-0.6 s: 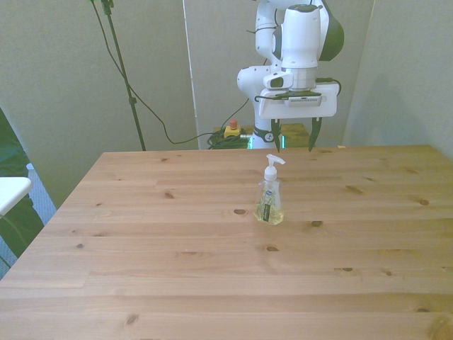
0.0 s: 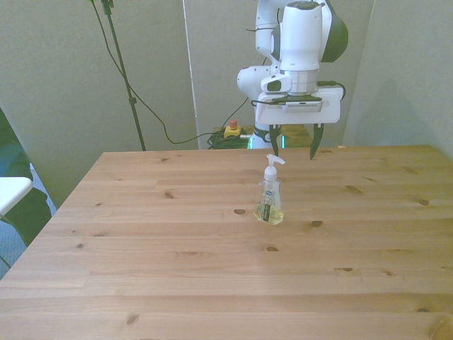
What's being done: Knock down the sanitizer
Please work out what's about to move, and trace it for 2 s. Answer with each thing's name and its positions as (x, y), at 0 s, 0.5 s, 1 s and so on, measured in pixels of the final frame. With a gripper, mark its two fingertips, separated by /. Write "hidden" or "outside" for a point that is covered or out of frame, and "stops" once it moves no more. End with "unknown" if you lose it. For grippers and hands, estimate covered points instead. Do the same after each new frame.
clear sanitizer pump bottle: (270, 195) (270, 195) (270, 195) (265, 214) (256, 245)
robot gripper: (277, 159)/(311, 159) (269, 168)/(299, 169) (272, 181)/(289, 182) (274, 191)/(283, 191) (276, 196)/(279, 197)

